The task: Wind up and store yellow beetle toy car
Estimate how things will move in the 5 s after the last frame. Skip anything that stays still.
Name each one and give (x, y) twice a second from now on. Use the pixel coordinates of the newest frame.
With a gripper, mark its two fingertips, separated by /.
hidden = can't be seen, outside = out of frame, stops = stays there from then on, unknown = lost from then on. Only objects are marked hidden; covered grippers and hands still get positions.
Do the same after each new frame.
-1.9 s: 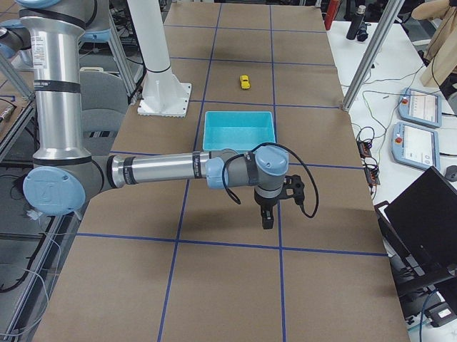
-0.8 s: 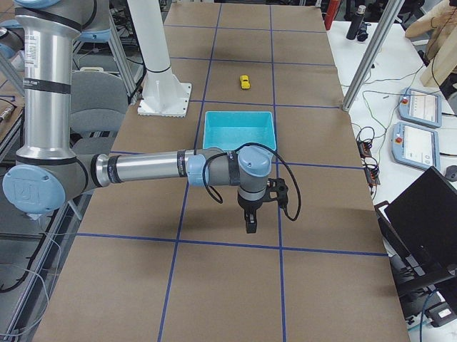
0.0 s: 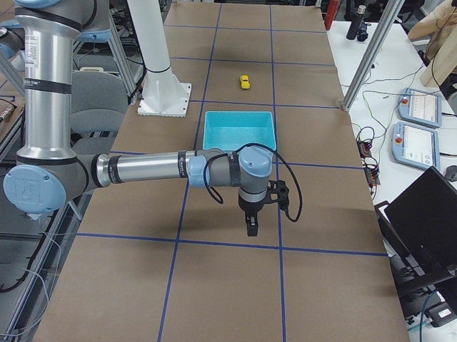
robot's left gripper: outside (266, 5)/(262, 10) (261, 26)/(250, 30) (258, 36)/(244, 37) (251, 46)/(236, 47) (249, 57)/(234, 57) (253, 70)/(238, 69) (252, 77)/(238, 77) (253, 82)/(238, 81) stops

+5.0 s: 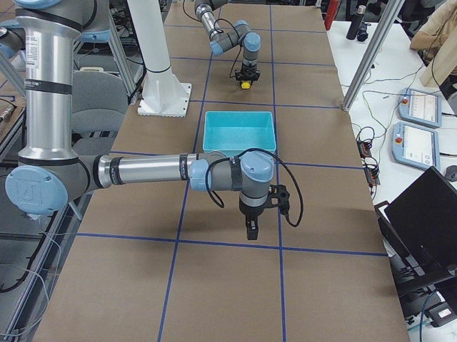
yellow beetle toy car: (246, 83) (245, 81) (244, 78) (243, 76) (243, 77) (243, 77) (242, 78) (241, 78) (241, 76) stops
robot's left gripper: (251, 84)/(240, 84) (249, 84)/(241, 84) (246, 78)/(239, 78) (247, 79)/(239, 79) (246, 80)/(239, 79) (246, 80)/(239, 80) (246, 81)/(238, 81) (245, 81)/(237, 80) (245, 79)/(237, 78) stops

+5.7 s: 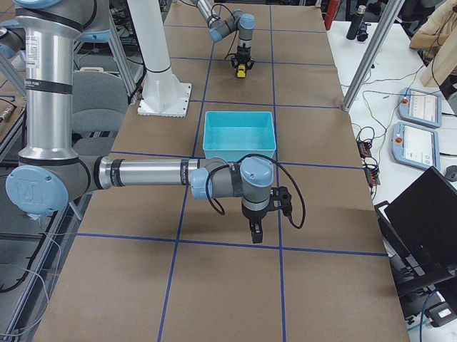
yellow beetle toy car: (241, 71) (242, 70) (242, 69) (242, 68) (242, 66) (242, 75) (242, 92) (242, 102) (243, 111) stops
robot's left gripper: (245, 75)/(237, 74) (245, 74)/(237, 73) (245, 73)/(238, 72) (245, 72)/(237, 71) (245, 71)/(238, 70) (247, 68)/(236, 66) (248, 66)/(235, 64) (251, 59)/(237, 58) (257, 44)/(244, 43) (264, 26)/(254, 28) (269, 9)/(262, 13)
robot's right gripper: (251, 215)/(255, 240) (252, 215)/(255, 239) (252, 215)/(256, 239) (252, 215)/(256, 239) (252, 215)/(256, 239) (252, 215)/(256, 239) (252, 215)/(256, 239) (252, 215)/(256, 239) (253, 212)/(258, 235) (258, 194)/(266, 216) (263, 182)/(273, 202)

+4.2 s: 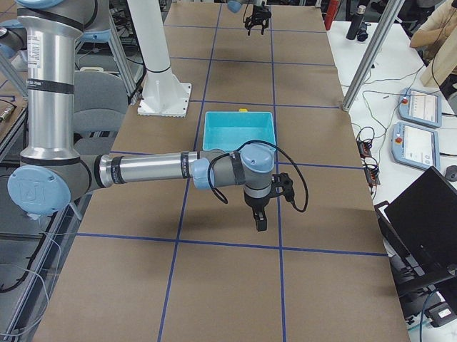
robot's left gripper: (260, 37)/(248, 38) (266, 20)/(257, 23) (271, 3)/(264, 8) outside/(264, 0) outside outside outside stops
robot's right gripper: (254, 207)/(259, 231) (260, 190)/(268, 211) (265, 174)/(276, 193) (265, 137)/(278, 151) (254, 106)/(269, 116) (238, 95)/(254, 102) (240, 98)/(256, 101) (237, 103)/(253, 104) (234, 108)/(250, 109) (232, 113)/(248, 112) (233, 116)/(247, 115)

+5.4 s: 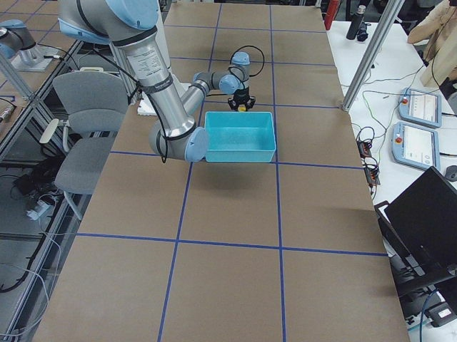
yellow beetle toy car: (242, 113) (241, 108) (239, 103) (241, 127) (240, 140) stops
robot's right gripper: (238, 115)/(245, 115) (234, 98)/(242, 97) (235, 100)/(244, 100) (236, 126)/(245, 126) (235, 142)/(244, 142) (229, 137)/(246, 137) (238, 145)/(257, 150) (243, 180)/(262, 194) (243, 209)/(248, 233) (246, 211)/(237, 234) (246, 211)/(236, 233)

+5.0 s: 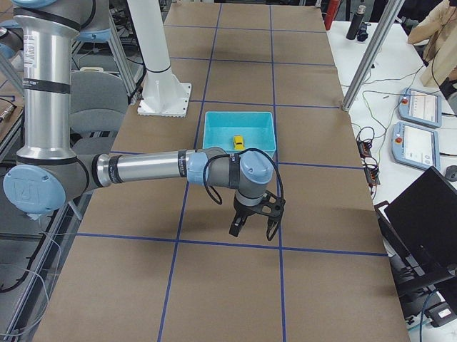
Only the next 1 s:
robot's right gripper: (247, 211)/(236, 233) (246, 216)/(235, 237) (249, 223)/(240, 245)

